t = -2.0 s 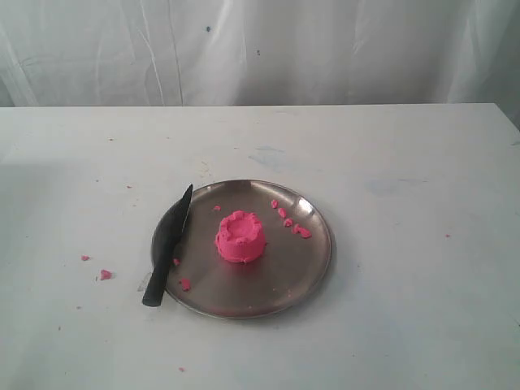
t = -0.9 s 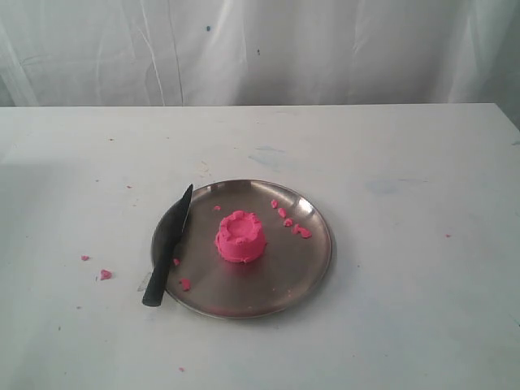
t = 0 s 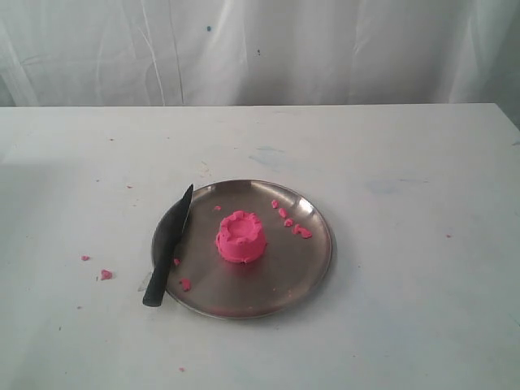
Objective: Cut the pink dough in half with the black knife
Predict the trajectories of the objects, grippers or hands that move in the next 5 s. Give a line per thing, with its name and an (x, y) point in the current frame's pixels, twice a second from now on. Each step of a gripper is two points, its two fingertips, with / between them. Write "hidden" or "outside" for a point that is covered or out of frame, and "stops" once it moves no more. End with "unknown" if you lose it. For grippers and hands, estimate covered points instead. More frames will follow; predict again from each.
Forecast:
black knife: (168, 245) (168, 245) (168, 245) (168, 245) (168, 245) (168, 245) (168, 245) (172, 236) (178, 222) (196, 202) (255, 163)
round metal plate: (242, 248) (242, 248) (242, 248) (242, 248) (242, 248) (242, 248) (242, 248) (248, 245) (257, 239) (264, 235) (264, 235)
pink dough: (240, 236) (240, 236) (240, 236) hidden (240, 236) (240, 236) (240, 236) (246, 233) (255, 228) (262, 224) (262, 224)
robot's right gripper: outside outside (346, 327)/(346, 327) (206, 288)/(206, 287) (133, 258)/(168, 231) (123, 263)/(160, 244) (139, 265)/(174, 250) (145, 277)/(178, 262) (185, 263)/(201, 254) (185, 216)/(202, 206) (241, 164)/(257, 167)

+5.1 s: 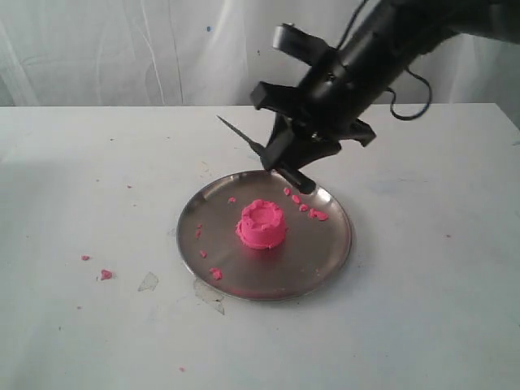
black knife: (267, 155) (334, 210) (323, 232) (319, 239) (315, 246) (313, 249) stops
robot's right gripper: (265, 166)/(281, 171) (332, 221)/(341, 229) (321, 241)/(330, 249) (323, 248)/(332, 254) (320, 268)/(332, 266) (316, 237)/(339, 232) (320, 267)/(340, 242) (338, 305)/(348, 273) (336, 309)/(344, 277) (333, 298)/(341, 266) (335, 290)/(345, 260)

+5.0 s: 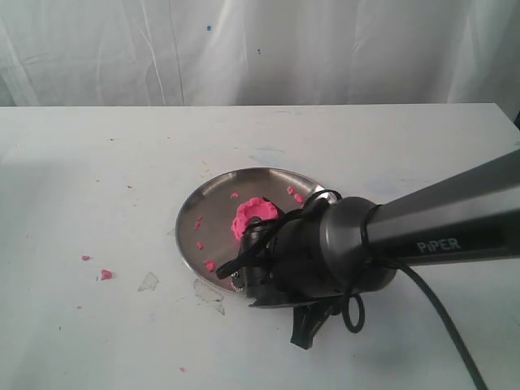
black knife: (310, 248) (322, 227) (333, 206) (333, 201) (317, 220) (310, 207) (298, 210) (284, 220) (290, 221) (310, 216) (330, 211)
pink dough: (256, 222) (242, 232) (228, 242) (220, 249) stops
robot's left gripper: outside outside outside outside outside outside outside outside outside (113, 218)/(115, 220) (178, 258)/(179, 260)
robot's right gripper: (335, 290)/(345, 260) (352, 284)/(358, 268) (369, 260)/(375, 246) (366, 233)/(379, 226) (349, 292)/(359, 285) (329, 263)/(340, 258) (328, 274)/(340, 269) (306, 280)/(318, 278) (312, 282)/(323, 276) (344, 277)/(356, 271) (351, 270)/(364, 265)

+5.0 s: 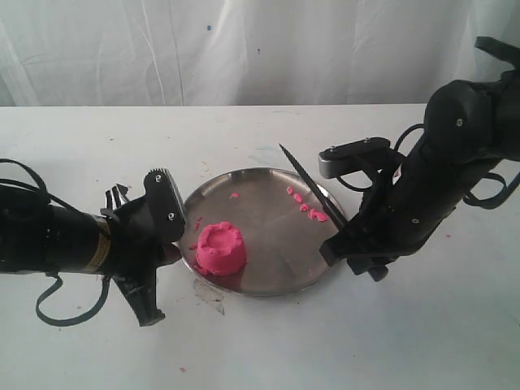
black knife: (330, 211) (329, 211) (327, 213) (327, 210) (327, 207) (328, 199) (330, 189) (327, 187) (326, 187) (317, 194) (295, 213)
round metal plate: (262, 232) (262, 232) (285, 218) (290, 217) (296, 216) (247, 225) (186, 237) (174, 239) (174, 239) (179, 241) (191, 247)
pink dough: (220, 249) (220, 249) (240, 230) (253, 221) (266, 213) (229, 224) (178, 239) (168, 242) (168, 242) (173, 245) (185, 251)
robot's left gripper: (178, 258)/(179, 260) (198, 269)/(199, 271) (219, 244)/(221, 247) (242, 231)/(243, 233) (247, 226)/(248, 228) (160, 251)/(161, 254) (182, 255)/(184, 257) (105, 181)/(108, 182) (114, 192)/(116, 193) (116, 195)/(118, 196) (142, 210)/(144, 211)
robot's right gripper: (351, 270)/(364, 265) (348, 270)/(361, 265) (346, 272)/(359, 268) (349, 270)/(361, 265) (347, 265)/(360, 259) (348, 266)/(360, 261) (350, 251)/(363, 246) (342, 250)/(355, 246) stops

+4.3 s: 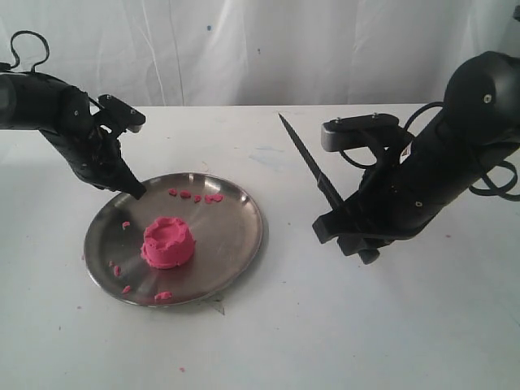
black knife: (326, 187) (303, 206) (281, 225) (262, 249) (243, 263) (245, 254) (243, 255) (241, 256) (240, 256) (238, 257) (240, 267)
round metal plate: (174, 239) (186, 245) (199, 251) (209, 256) stops
pink dough: (168, 242) (180, 249) (192, 255) (201, 260) stops
robot's left gripper: (118, 186)/(120, 187) (120, 202)/(123, 204) (141, 202)/(143, 204) (171, 210)/(173, 211) (204, 198)/(206, 199) (191, 206)/(193, 206) (196, 215)/(198, 215) (193, 216)/(196, 216) (182, 223)/(184, 224) stops
robot's right gripper: (341, 250)/(355, 246) (341, 252)/(355, 248) (343, 258)/(356, 252) (313, 308)/(320, 295) (293, 316)/(301, 303) (291, 307)/(300, 295) (287, 302)/(296, 290) (282, 298)/(291, 287) (284, 302)/(293, 291) (278, 302)/(288, 291) (279, 314)/(288, 303)

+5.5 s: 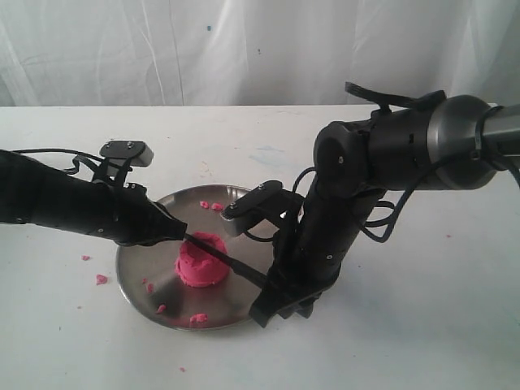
robot's left gripper: (184, 232)/(187, 233) (187, 226)/(189, 226) (188, 230)/(190, 230) (187, 227)/(189, 227) (181, 235)/(183, 235) (183, 233)/(185, 234) (184, 245)/(186, 245) stops
robot's right gripper: (278, 314)/(288, 304) (278, 315)/(288, 304) (278, 315)/(288, 304) (278, 315)/(288, 304) (278, 315)/(288, 304) (277, 315)/(287, 304) (276, 317)/(286, 307) (276, 321)/(286, 311) (276, 322)/(285, 312) (275, 326)/(285, 316) (275, 327)/(285, 317)

